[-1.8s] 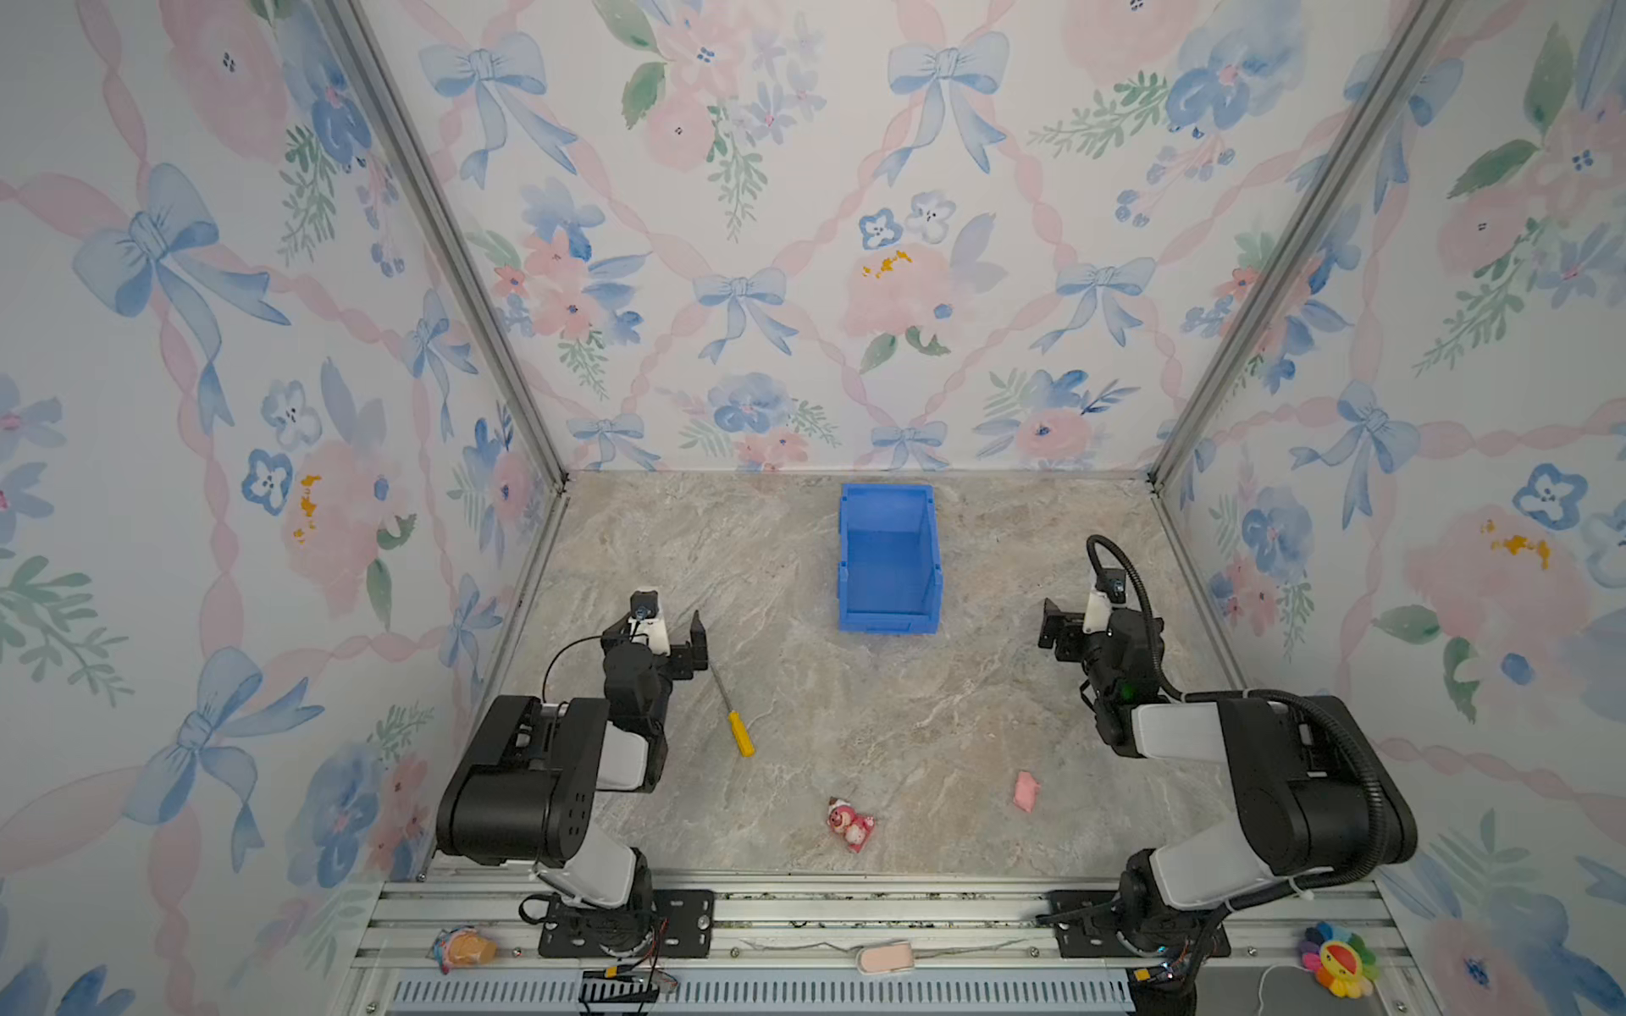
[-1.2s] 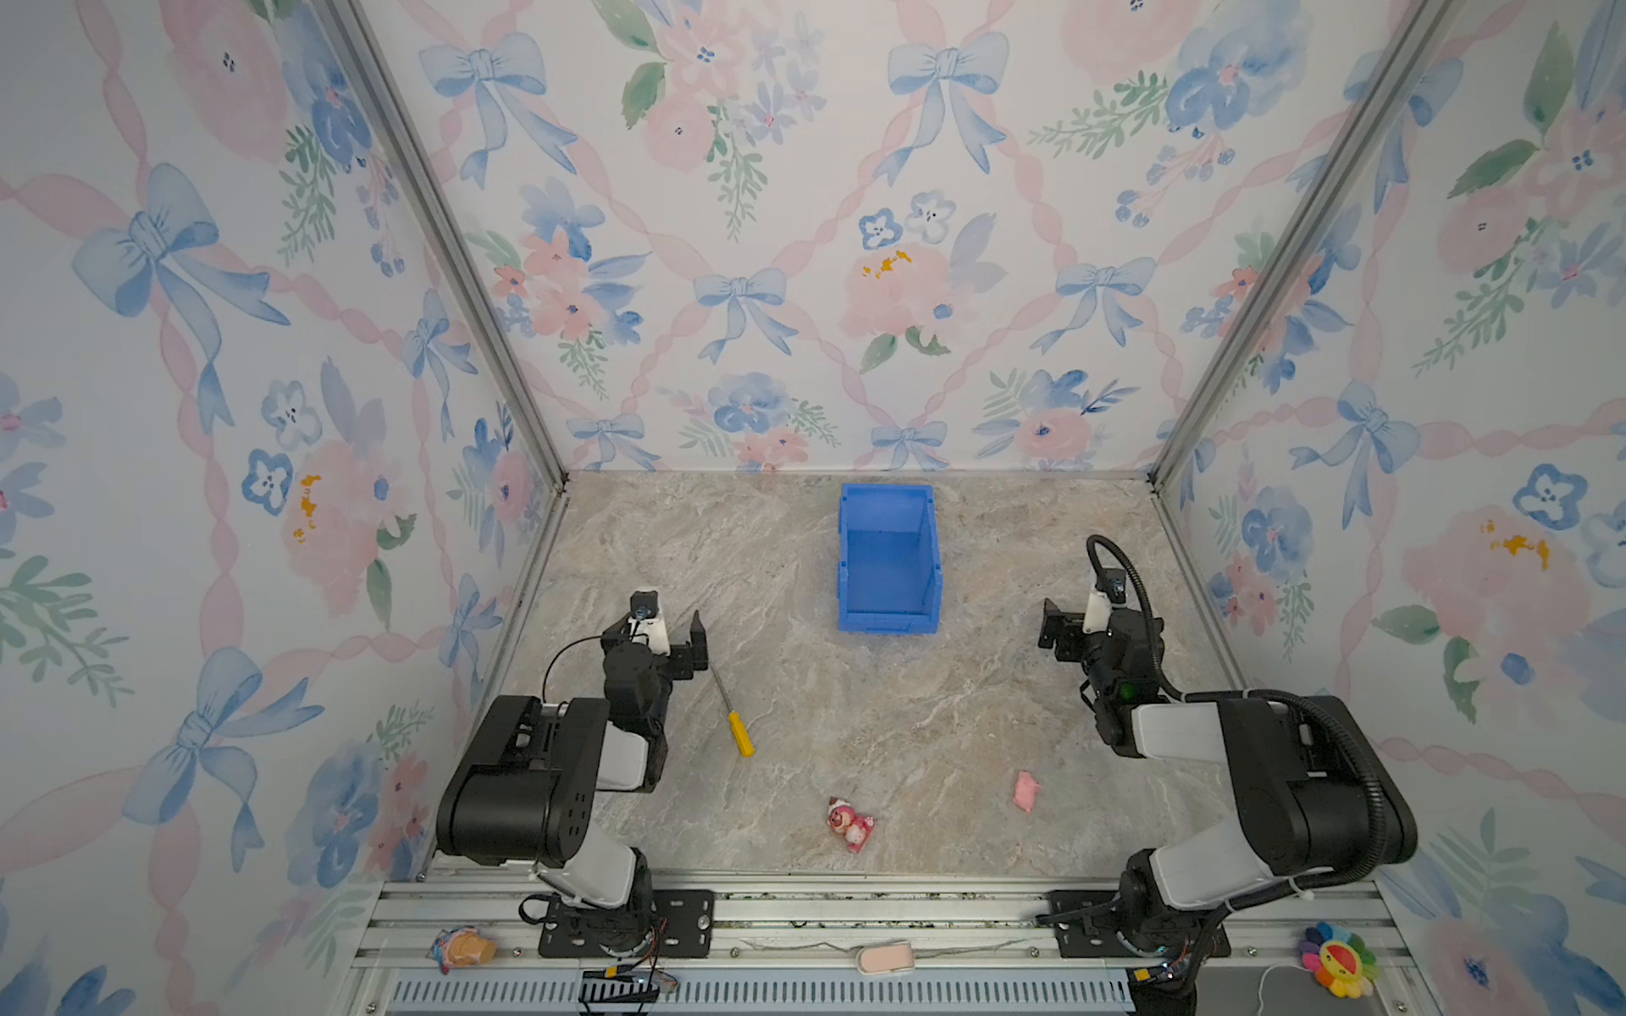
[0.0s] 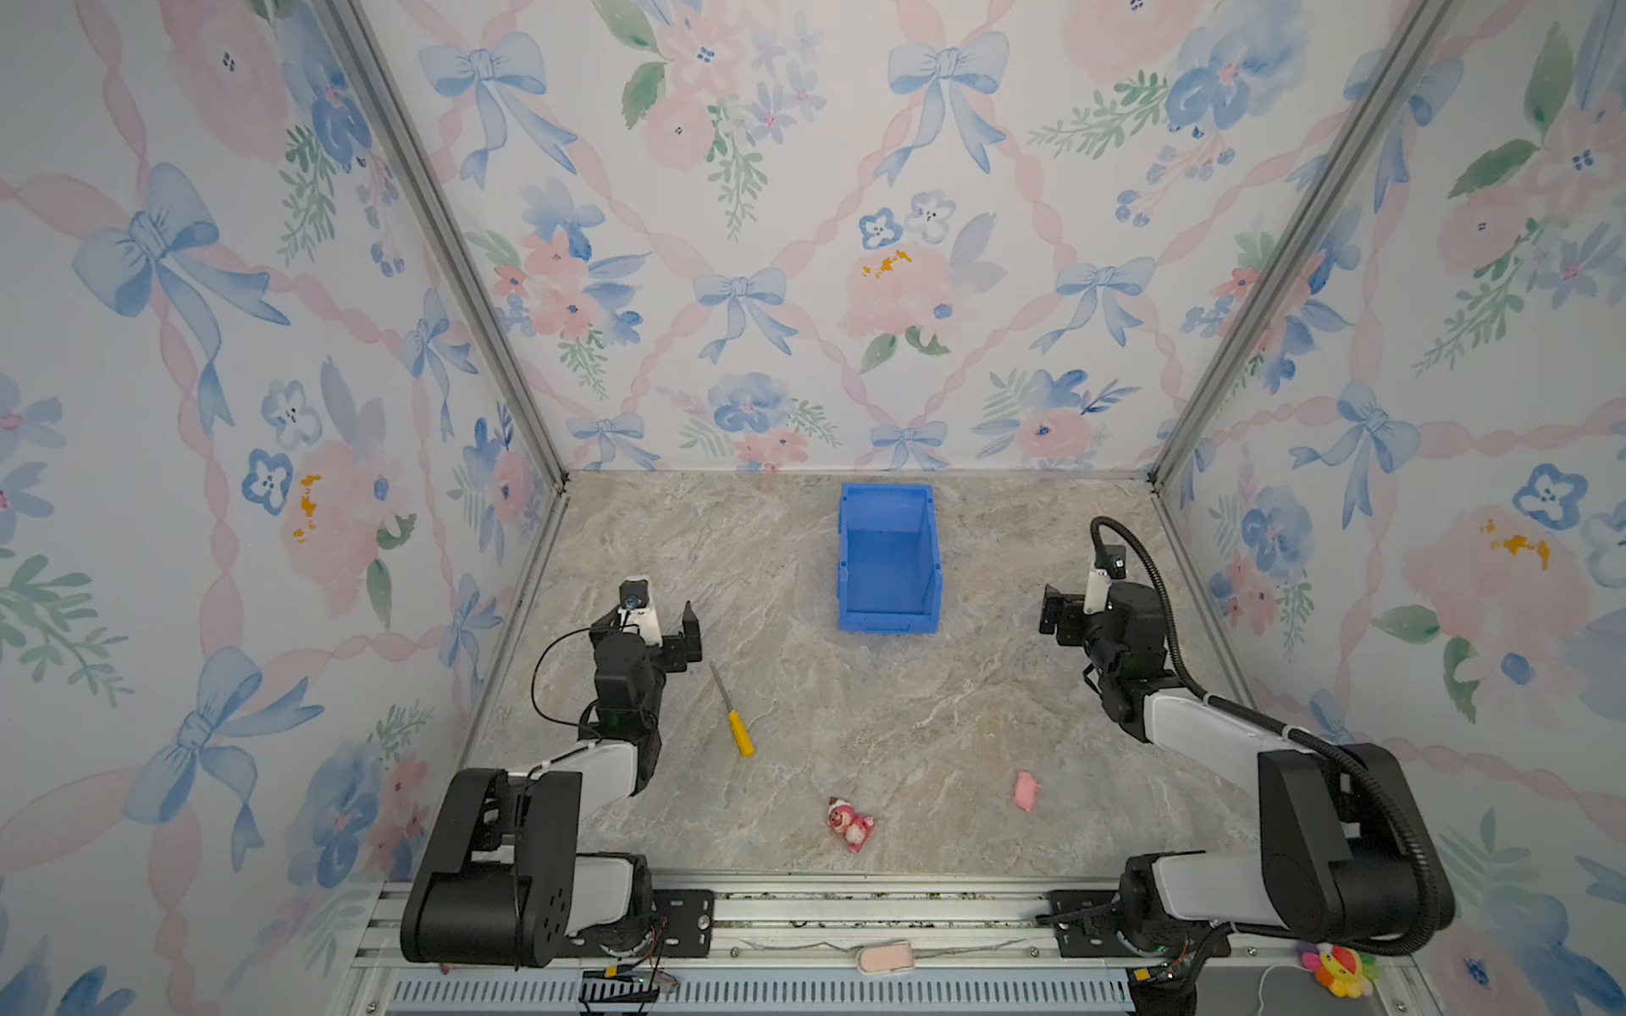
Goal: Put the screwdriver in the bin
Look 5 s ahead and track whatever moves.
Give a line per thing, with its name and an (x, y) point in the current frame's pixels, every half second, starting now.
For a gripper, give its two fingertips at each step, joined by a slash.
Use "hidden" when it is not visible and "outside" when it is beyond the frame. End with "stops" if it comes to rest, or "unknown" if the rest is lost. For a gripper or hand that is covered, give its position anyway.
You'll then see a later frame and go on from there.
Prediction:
yellow-handled screwdriver: (729, 709) (729, 709) (729, 709) (729, 709) (729, 709) (729, 709) hidden hidden hidden (803, 638) hidden
left gripper: (620, 602)/(688, 599) (612, 599)/(678, 592) (664, 621)/(726, 613) (707, 658)/(763, 651) (718, 706)/(768, 698) (718, 726)/(761, 718) (723, 732)/(752, 725) (729, 732)/(744, 726) (743, 724)/(759, 719) (784, 668)/(799, 665) (844, 593)/(859, 592)
right gripper: (1047, 587)/(1113, 587) (998, 589)/(1064, 589) (979, 583)/(1043, 583) (964, 587)/(1028, 583) (960, 604)/(1024, 592) (958, 610)/(1021, 594) (958, 610)/(1021, 594) (958, 610)/(1021, 594) (963, 614)/(1026, 599) (971, 611)/(1034, 597) (996, 597)/(1059, 588)

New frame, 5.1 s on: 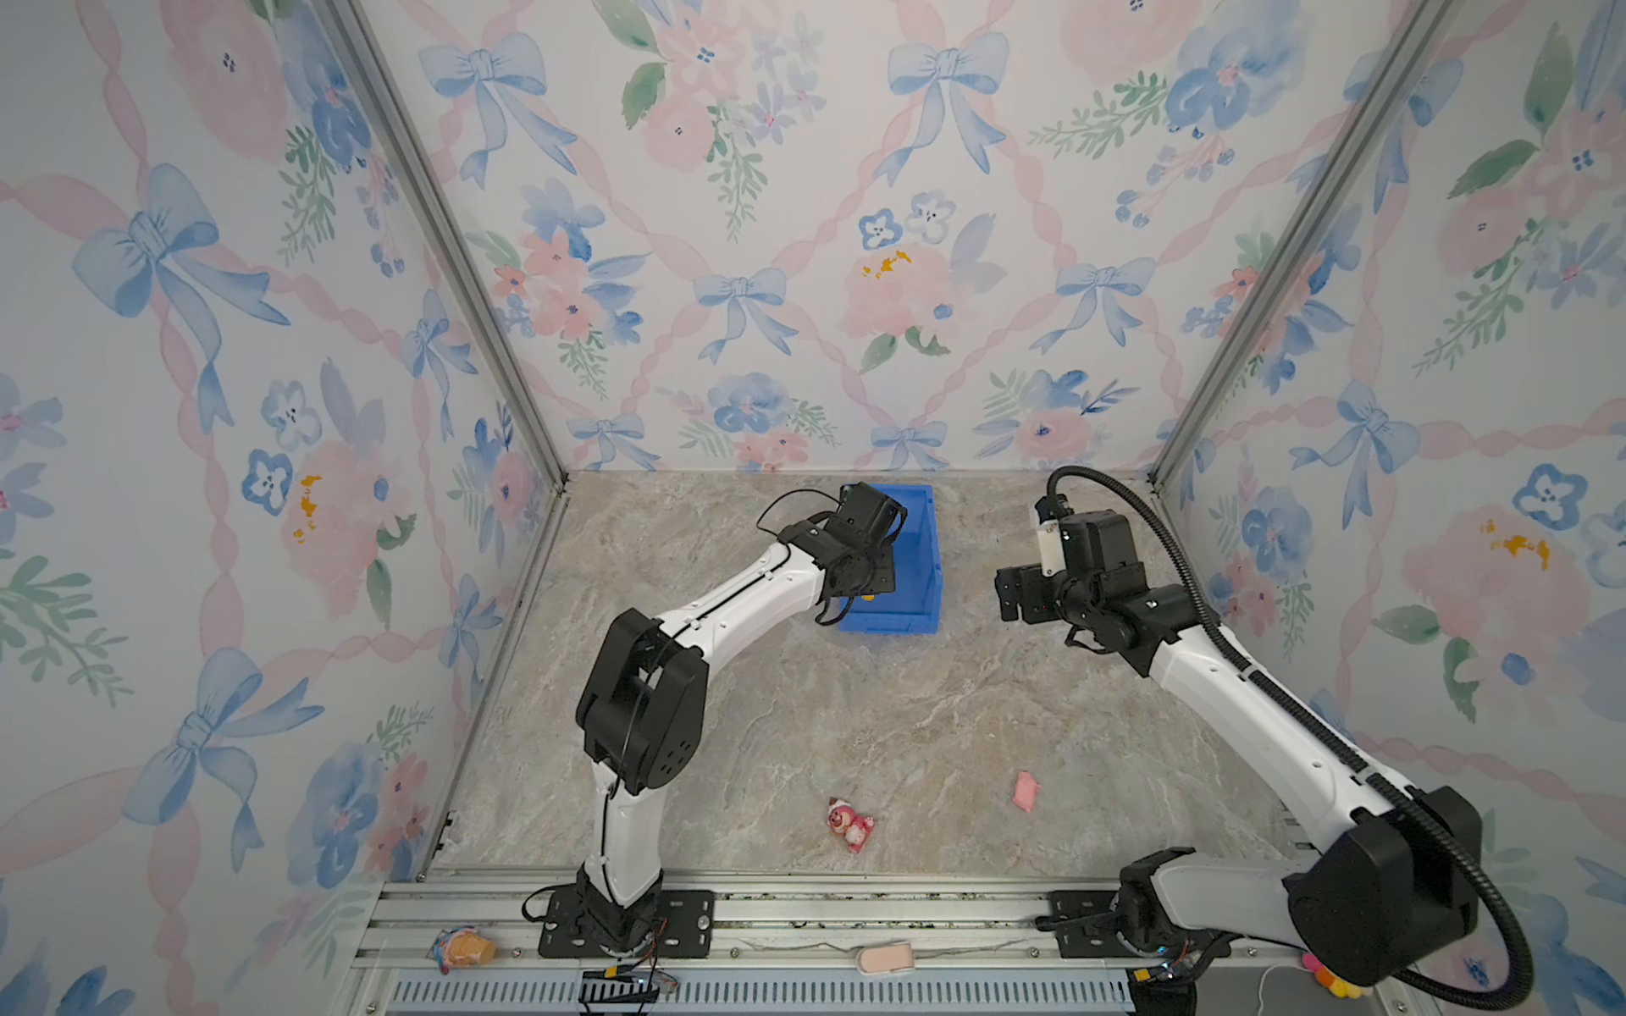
yellow-handled screwdriver: hidden (910, 541) (902, 557) (897, 566) hidden (894, 574) stops
left gripper: (861, 571)/(877, 571) (902, 556)/(917, 556) (894, 572)/(909, 572) (887, 585)/(903, 585) (881, 586)/(909, 586) (847, 585)/(895, 588) (726, 590)/(786, 594) (649, 597)/(713, 598) (621, 610)/(687, 610) stops
right gripper: (1004, 592)/(1067, 584) (1014, 592)/(1077, 584) (1009, 593)/(1072, 586) (1006, 594)/(1070, 587) (1010, 592)/(1073, 586) (1026, 588)/(1089, 588) (1054, 601)/(1117, 608) (1067, 626)/(1129, 633) (1053, 608)/(1117, 611) stops

